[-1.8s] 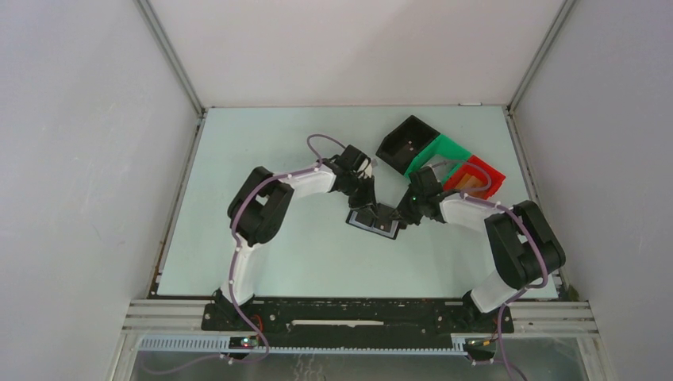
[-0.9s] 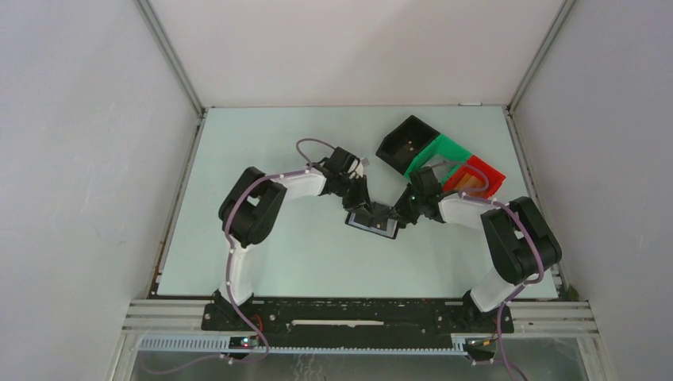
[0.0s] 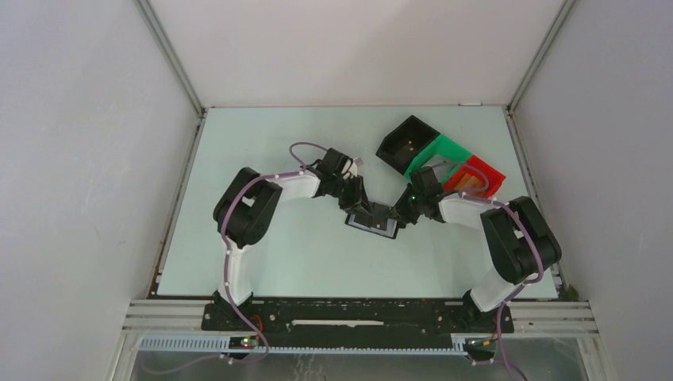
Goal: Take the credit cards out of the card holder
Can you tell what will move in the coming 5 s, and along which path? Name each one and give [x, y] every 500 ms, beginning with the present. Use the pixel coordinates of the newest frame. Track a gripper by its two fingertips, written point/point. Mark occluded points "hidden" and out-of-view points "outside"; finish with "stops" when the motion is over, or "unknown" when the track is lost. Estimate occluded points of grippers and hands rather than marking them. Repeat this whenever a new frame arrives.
robot's left gripper: [371, 214]/[373, 213] [372, 215]/[374, 215] [372, 215]/[372, 215] [368, 214]/[368, 214] [366, 213]/[366, 213] [365, 215]/[365, 215] [365, 212]/[365, 212] [360, 210]/[360, 210] [358, 208]/[362, 207] [363, 211]/[370, 208] [365, 212]/[369, 211]

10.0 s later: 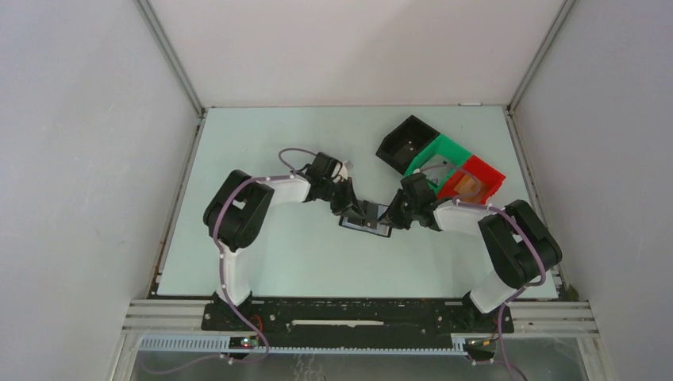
black credit card with gold chip: [369, 215] [363, 212] [362, 207] [369, 199] [371, 193] [382, 188] [401, 157] [416, 131] [411, 137] [408, 145] [405, 149]
robot's left gripper: [365, 216]/[365, 216] [359, 215]/[359, 215] [357, 206]/[357, 206] [363, 201]/[363, 201] [365, 196]/[365, 196] [363, 197]/[366, 194] [342, 186]/[347, 183] [339, 196]/[345, 192] [338, 198]/[344, 194] [338, 199]/[344, 196] [340, 204]/[347, 201]
robot's right gripper: [379, 221]/[381, 222] [381, 220]/[383, 221] [382, 207]/[393, 214] [373, 194]/[380, 200] [375, 195]/[375, 195] [385, 189]/[385, 189] [418, 143]/[418, 143] [410, 130]/[410, 130] [407, 136]/[407, 136] [411, 145]/[414, 148] [403, 161]/[407, 163]

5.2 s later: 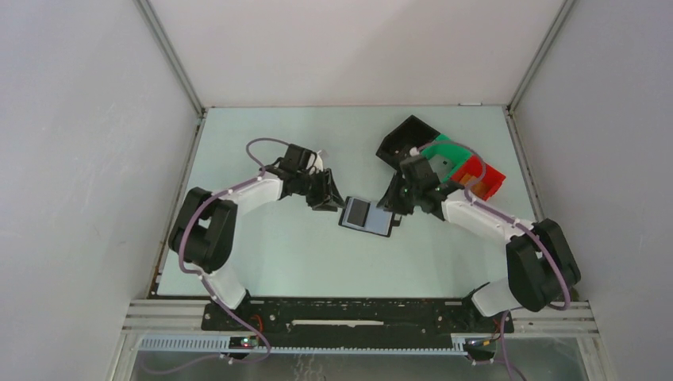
robot's left gripper: [338, 209]/[345, 206] [348, 207]/[355, 205] [348, 212]/[354, 209] [349, 212]/[353, 210] [350, 212]/[350, 212] [351, 212]/[351, 212] [351, 212]/[351, 212] [348, 225]/[348, 225] stops
robot's right gripper: [380, 204]/[385, 207] [362, 210]/[365, 212] [363, 212]/[366, 214] [367, 215]/[369, 217] [366, 216]/[368, 218] [370, 220]/[370, 220] [375, 225]/[375, 225] [371, 212]/[373, 214] [369, 223]/[371, 224] [369, 224]/[369, 224] [375, 221]/[375, 221]

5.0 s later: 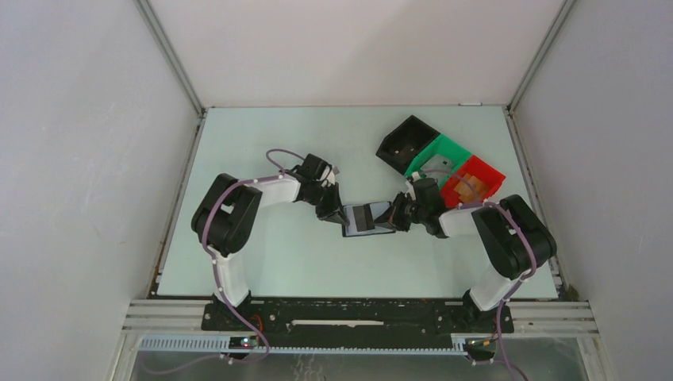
dark credit card with black stripe: [364, 218] [364, 218] [365, 217] [373, 214] [386, 211] [399, 181] [409, 135] [409, 136] [407, 143] [404, 148] [404, 148]
robot's left gripper: [348, 223]/[348, 223] [348, 222]/[348, 222] [348, 222]/[348, 222] [348, 223]/[348, 223] [346, 222]/[347, 222] [338, 210]/[344, 209] [335, 208]/[342, 207] [335, 209]/[342, 208] [334, 209]/[341, 208] [338, 208]/[345, 207] [349, 210]/[355, 208]
robot's right gripper: [375, 221]/[375, 221] [372, 216]/[376, 219] [369, 217]/[371, 218] [377, 215]/[377, 215] [392, 210]/[392, 210] [410, 165]/[410, 165] [414, 135]/[414, 135] [421, 148]/[421, 148] [404, 139]/[414, 144] [401, 145]/[408, 148] [383, 211]/[384, 211]

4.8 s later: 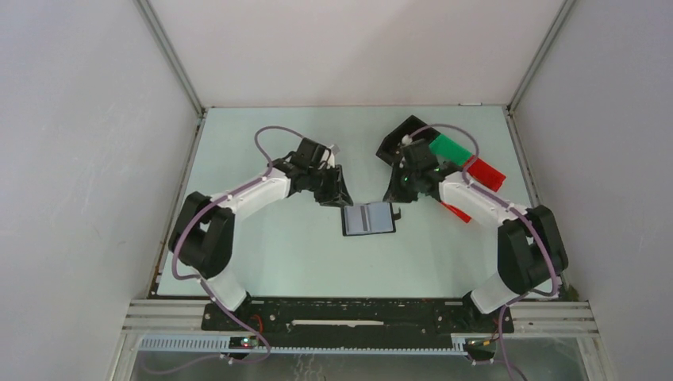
robot's left gripper: [345, 205]/[352, 204] [352, 218]/[359, 217] [350, 220]/[358, 218] [351, 221]/[358, 219] [354, 220]/[361, 219] [360, 217]/[366, 215] [373, 215]/[380, 213] [379, 213]/[385, 211] [369, 212]/[376, 209] [369, 216]/[375, 213] [365, 217]/[372, 214]
robot's right gripper: [386, 199]/[388, 199] [390, 213]/[390, 213] [393, 218]/[394, 218] [393, 219]/[393, 219] [393, 219]/[393, 219] [392, 219]/[392, 219] [392, 219]/[392, 219] [403, 219]/[403, 220] [391, 213]/[392, 213] [389, 216]/[389, 217] [386, 215]/[387, 216]

